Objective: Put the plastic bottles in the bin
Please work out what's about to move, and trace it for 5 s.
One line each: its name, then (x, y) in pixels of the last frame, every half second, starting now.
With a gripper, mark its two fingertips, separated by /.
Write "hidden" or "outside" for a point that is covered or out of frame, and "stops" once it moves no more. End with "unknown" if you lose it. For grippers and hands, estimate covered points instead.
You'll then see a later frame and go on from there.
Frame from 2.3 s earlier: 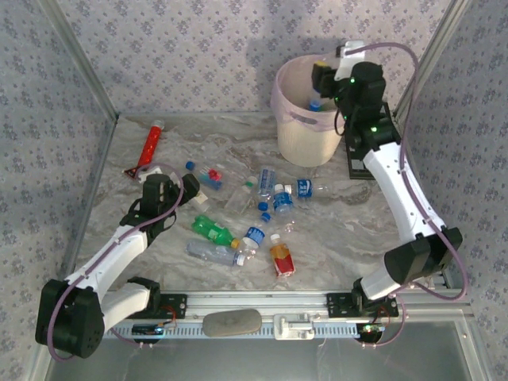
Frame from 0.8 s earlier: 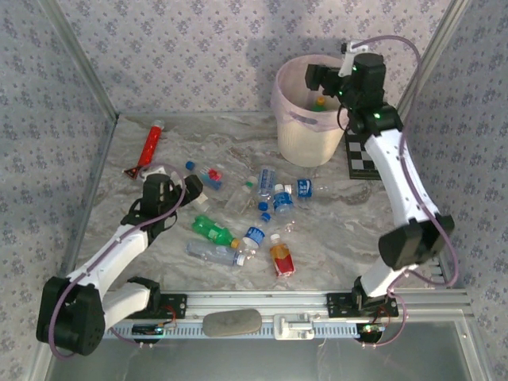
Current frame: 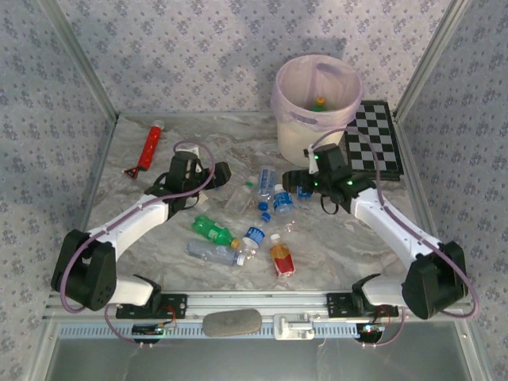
blue-label bottle with white cap: (284, 208) (284, 208) (284, 208) (282, 203) (277, 177) (278, 115) (302, 68) (310, 83) hidden hidden hidden
robot's left gripper: (200, 172)/(224, 164) (197, 173)/(222, 165) (195, 171)/(219, 162) (195, 171)/(219, 162) (178, 179)/(201, 166) (168, 183)/(190, 169) (166, 182)/(188, 169) (164, 185)/(187, 171) (163, 184)/(186, 171) (165, 184)/(188, 171) (178, 185)/(202, 175)
robot's right gripper: (287, 179)/(314, 176) (277, 209)/(302, 201) (275, 212)/(294, 205) (277, 210)/(291, 205) (271, 186)/(284, 183) (269, 112)/(282, 109) (298, 67)/(313, 65) (309, 81)/(323, 80) (302, 87)/(326, 87) (306, 79)/(337, 80) (276, 157)/(303, 151)

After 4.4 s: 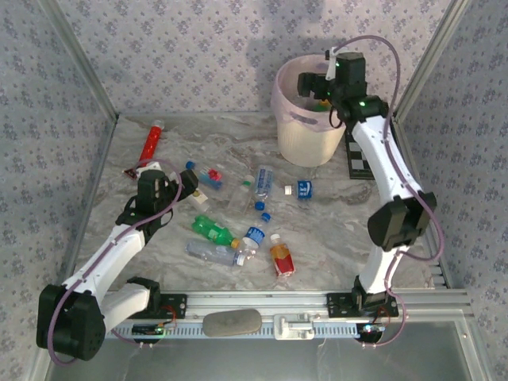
red and gold label tea bottle: (281, 256) (281, 256) (281, 256) (281, 256) (281, 256) (282, 254) (286, 202) (295, 133) (313, 82) (312, 87) (313, 94)
robot's left gripper: (164, 184)/(187, 171) (176, 185)/(200, 174) (182, 182)/(205, 172) (185, 181)/(209, 171) (187, 180)/(211, 170) (187, 180)/(211, 170) (184, 177)/(208, 167) (181, 178)/(206, 168) stops
robot's right gripper: (305, 77)/(336, 78) (284, 138)/(312, 134) (262, 209)/(290, 203) (264, 249)/(291, 241) (272, 258)/(290, 253) (274, 256)/(288, 252) (276, 201)/(290, 201) (288, 124)/(303, 124) (309, 71)/(325, 71) (304, 84)/(319, 83) (308, 93)/(323, 93)

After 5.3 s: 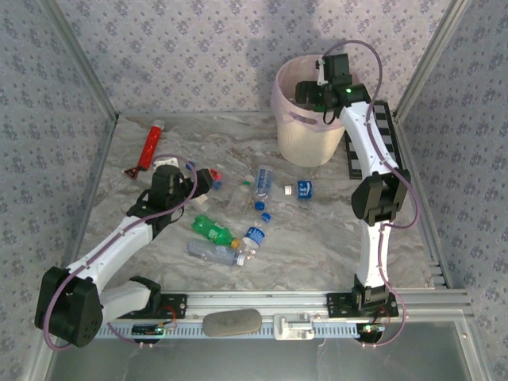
clear bottle with cream label: (190, 194) (190, 194) (190, 194) (190, 194) (190, 196) (189, 197) (183, 196) (198, 187) (217, 178) (236, 169) (246, 165)
robot's left gripper: (178, 179)/(203, 169) (169, 183)/(193, 170) (169, 192)/(193, 178) (180, 193)/(205, 181) (181, 199)/(205, 187) (183, 196)/(200, 187) (181, 194)/(193, 188) (177, 179)/(190, 174) (209, 169)/(221, 169) (230, 174)/(242, 177) (230, 174)/(243, 177)
robot's right gripper: (302, 91)/(328, 91) (297, 84)/(327, 84) (272, 141)/(301, 135) (267, 158)/(296, 157) (268, 155)/(297, 154) (269, 155)/(297, 154) (268, 155)/(297, 154) (264, 154)/(292, 152) (252, 151)/(274, 149) (236, 159)/(253, 160) (234, 158)/(244, 160)

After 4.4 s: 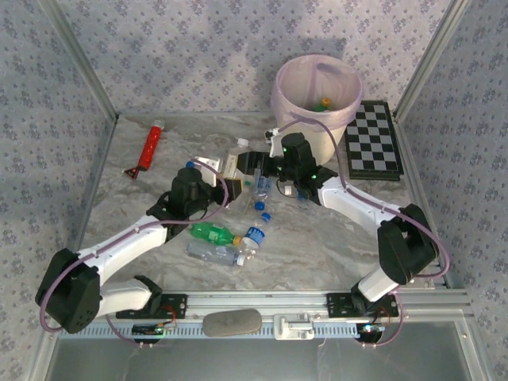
clear bottle with cream label: (233, 170) (244, 166) (255, 161) (281, 121) (310, 72) (317, 70) (312, 94) (310, 105) stops
robot's left gripper: (228, 173)/(239, 176) (231, 174)/(243, 177) (206, 167)/(233, 168) (168, 191)/(189, 175) (174, 188)/(194, 172) (181, 185)/(202, 171) (189, 182)/(211, 172) (190, 185)/(213, 174) (196, 180)/(219, 170) (194, 179)/(218, 169) (189, 180)/(213, 170)
robot's right gripper: (237, 159)/(255, 159) (234, 158)/(245, 160) (246, 155)/(257, 156) (271, 107)/(287, 103) (315, 38)/(337, 34) (316, 47)/(335, 45) (302, 82)/(322, 81) (309, 80)/(341, 78) (318, 148)/(346, 157) (313, 169)/(331, 188) (310, 172)/(320, 194)

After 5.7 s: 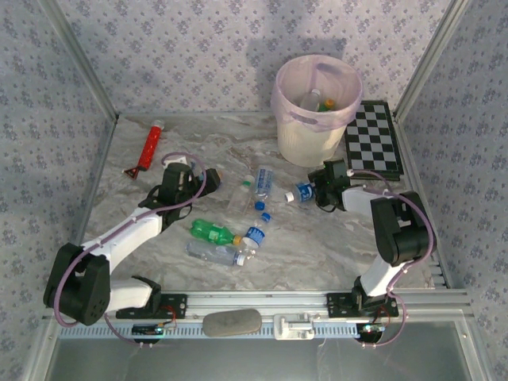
blue-label bottle with white cap: (308, 190) (314, 174) (331, 142) (344, 97) (327, 72) (319, 92) (313, 109) hidden hidden hidden hidden
robot's left gripper: (187, 180)/(211, 170) (184, 180)/(207, 169) (181, 185)/(204, 173) (179, 186)/(202, 173) (175, 187)/(198, 174) (173, 187)/(196, 174) (173, 188)/(196, 175) (178, 191)/(201, 178) (193, 179)/(218, 169) (198, 177)/(223, 167) (196, 181)/(220, 171)
robot's right gripper: (312, 178)/(317, 193) (314, 167)/(322, 178) (333, 132)/(348, 139) (353, 67)/(370, 73) (325, 49)/(341, 52) (306, 82)/(319, 85) (302, 77)/(326, 83) (309, 87)/(338, 92) (304, 155)/(330, 161) (304, 158)/(328, 167) (305, 158)/(329, 167)

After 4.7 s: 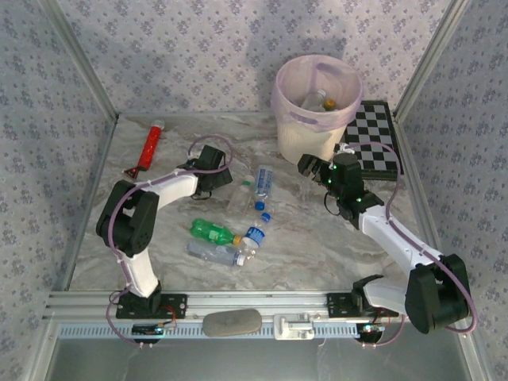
blue-capped bottle with red flower label: hidden hidden hidden hidden (221, 151) (234, 158) (248, 160) (263, 140) (277, 120) (288, 109) (298, 103)
robot's left gripper: (198, 181)/(222, 171) (194, 180)/(217, 170) (198, 181)/(212, 175) (199, 178)/(211, 174) (223, 161)/(235, 162) (235, 169)/(245, 172) (237, 171)/(248, 174) (231, 169)/(250, 174) (191, 169)/(217, 164) (175, 186)/(198, 174) (174, 186)/(197, 173)
robot's right gripper: (305, 158)/(328, 167) (305, 158)/(329, 167) (305, 158)/(329, 168) (301, 155)/(324, 164) (264, 149)/(285, 152) (245, 154)/(258, 156) (236, 157)/(247, 160) (237, 161)/(246, 163) (260, 133)/(272, 132) (308, 65)/(324, 65) (310, 71)/(324, 73)

